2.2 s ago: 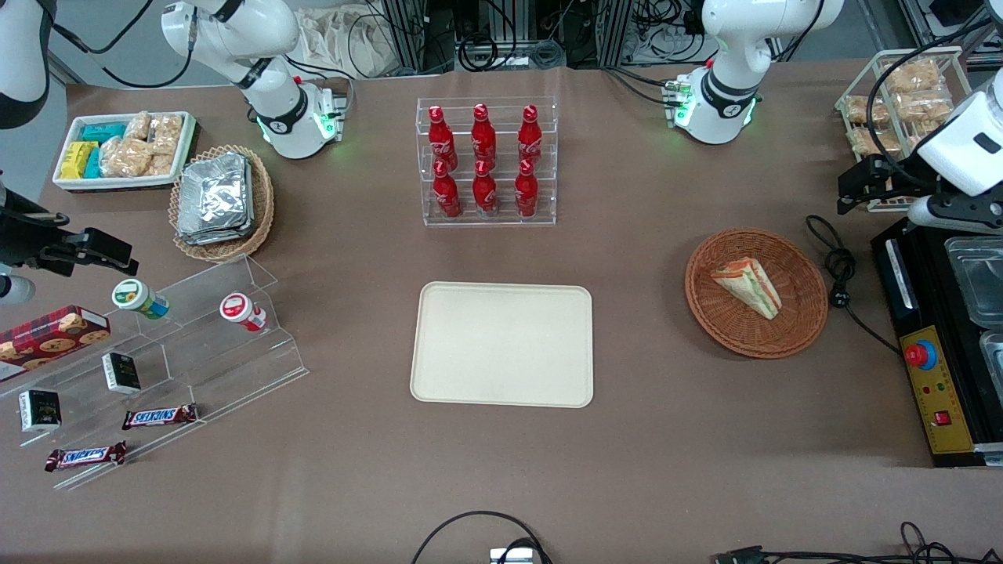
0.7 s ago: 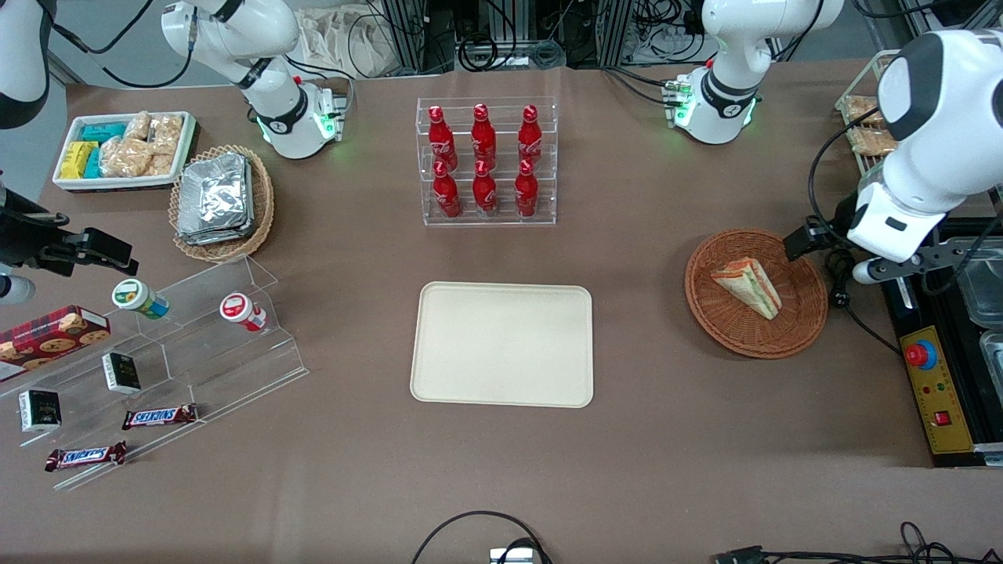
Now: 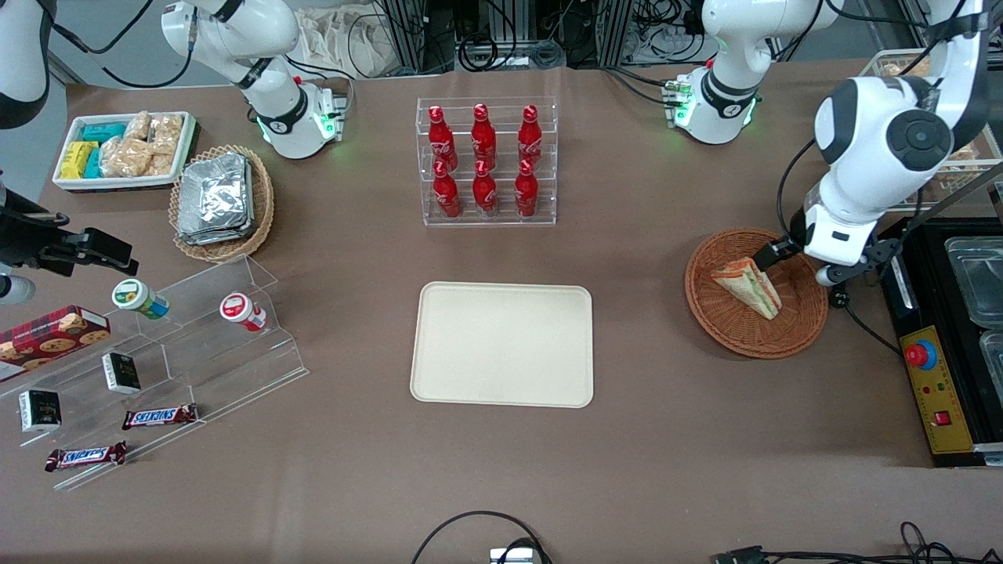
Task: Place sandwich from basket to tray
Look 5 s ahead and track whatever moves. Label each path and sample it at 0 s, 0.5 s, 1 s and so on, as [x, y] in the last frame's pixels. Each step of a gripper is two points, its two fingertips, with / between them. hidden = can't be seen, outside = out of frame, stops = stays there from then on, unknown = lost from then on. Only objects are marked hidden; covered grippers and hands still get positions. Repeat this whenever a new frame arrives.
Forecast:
wrapped triangular sandwich: [749, 287] [749, 287] [749, 287] [749, 288] [749, 289] [757, 286] [771, 284] [727, 286] [671, 296] [623, 316] [580, 338]
gripper: [761, 267]/[802, 247] [747, 272]/[784, 253] [739, 284]/[772, 264] [731, 291]/[761, 272] [738, 288]/[752, 280] [752, 272]/[763, 269] [765, 264]/[779, 267] [721, 266]/[735, 271] [667, 270]/[681, 276] [605, 291]/[620, 296] [572, 310]/[586, 314]

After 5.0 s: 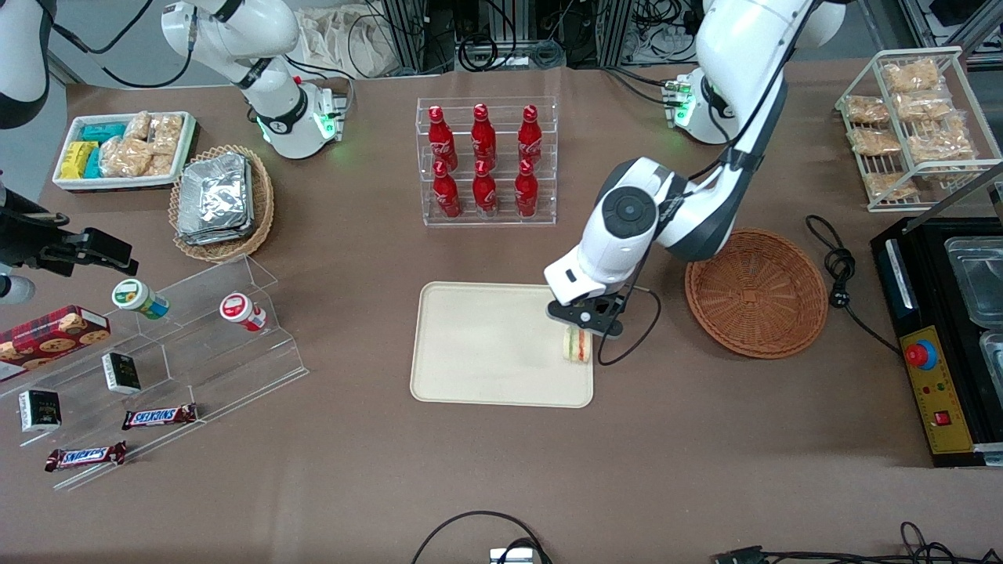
wrapped triangular sandwich: [578, 338] [569, 354] [560, 354] [556, 349] stops
gripper: [572, 311]/[586, 315] [561, 334]/[574, 338] [553, 332]/[566, 335] [546, 329]/[572, 336] [541, 329]/[582, 339] [579, 332]/[628, 334] [664, 335]/[720, 328] [707, 327]/[767, 321] [748, 325]/[811, 318] [812, 297]/[878, 295] [831, 264]/[900, 262]

